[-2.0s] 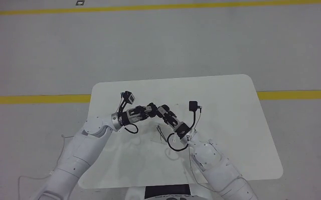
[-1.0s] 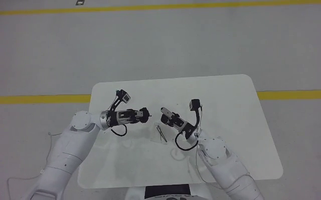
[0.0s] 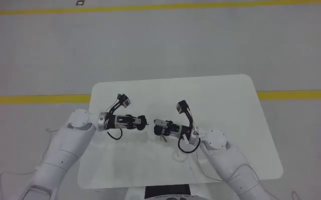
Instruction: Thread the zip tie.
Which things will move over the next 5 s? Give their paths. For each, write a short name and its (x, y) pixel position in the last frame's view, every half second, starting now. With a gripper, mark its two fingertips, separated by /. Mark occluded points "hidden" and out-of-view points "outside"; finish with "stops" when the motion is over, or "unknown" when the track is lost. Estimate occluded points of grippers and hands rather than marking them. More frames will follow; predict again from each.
black zip tie: (145, 124) (145, 123) (145, 123) (146, 123) (146, 123) (147, 122) (148, 120) stops
robot's right gripper: (155, 121)/(155, 129) (155, 119)/(152, 130) (148, 125)/(148, 127) (148, 125)/(148, 126) (148, 123)/(148, 125) (148, 123)/(148, 124) (150, 120)/(150, 121) (154, 114)/(154, 115) (153, 116)/(153, 116) stops

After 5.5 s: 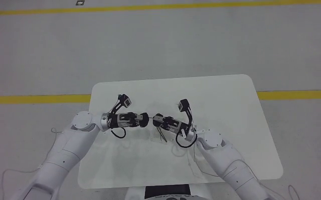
black zip tie: (149, 118) (149, 119) (148, 119) (148, 120) (147, 120) (147, 119) (144, 116) (142, 114) stops
robot's left gripper: (148, 120)/(148, 118) (149, 120)/(149, 119) (149, 120)/(149, 119) (149, 120)/(149, 119) (149, 120)/(149, 120) (148, 119)/(148, 119) (147, 114)/(147, 114) (142, 114)/(142, 114) stops
robot's right gripper: (153, 118)/(153, 118) (152, 119)/(152, 119) (151, 120)/(151, 120) (150, 120)/(150, 120) (151, 120)/(150, 120) (160, 113)/(157, 123) (162, 113)/(159, 123) (162, 113)/(159, 123) (162, 113)/(159, 123) (154, 118)/(168, 121) (149, 129)/(171, 127)

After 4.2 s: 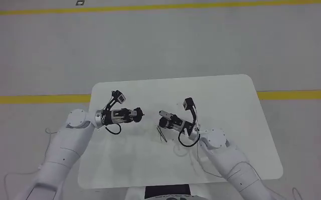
robot's right gripper: (161, 112)/(160, 122) (150, 125)/(170, 124) (148, 129)/(171, 127) (148, 136)/(173, 126) (146, 141)/(171, 129) (144, 143)/(169, 130) (144, 140)/(170, 128) (150, 137)/(167, 130) (157, 134)/(161, 132) stops

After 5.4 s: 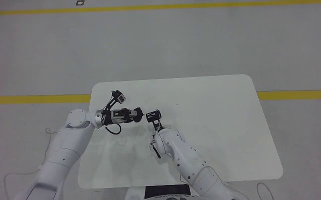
black zip tie: hidden hidden (157, 131) (156, 128) (158, 122) (160, 115) (160, 113) (161, 109) (161, 108) (160, 106) (157, 106)
robot's right gripper: (158, 134)/(162, 133) (159, 132)/(160, 132) (159, 133)/(159, 132) (155, 129)/(155, 129) (156, 124)/(156, 124) (160, 115)/(160, 115) (161, 113)/(161, 113) (162, 110)/(162, 109) (161, 109)/(161, 109) (163, 104)/(163, 104) (155, 108)/(155, 108)

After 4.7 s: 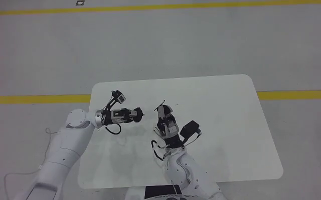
black zip tie: (160, 105) (156, 107) (152, 108) (151, 109) (150, 109) (147, 110) stops
robot's right gripper: (160, 105)/(161, 105) (155, 108)/(155, 108) (153, 108)/(153, 108) (151, 109)/(151, 109) (150, 109)/(151, 109) stops

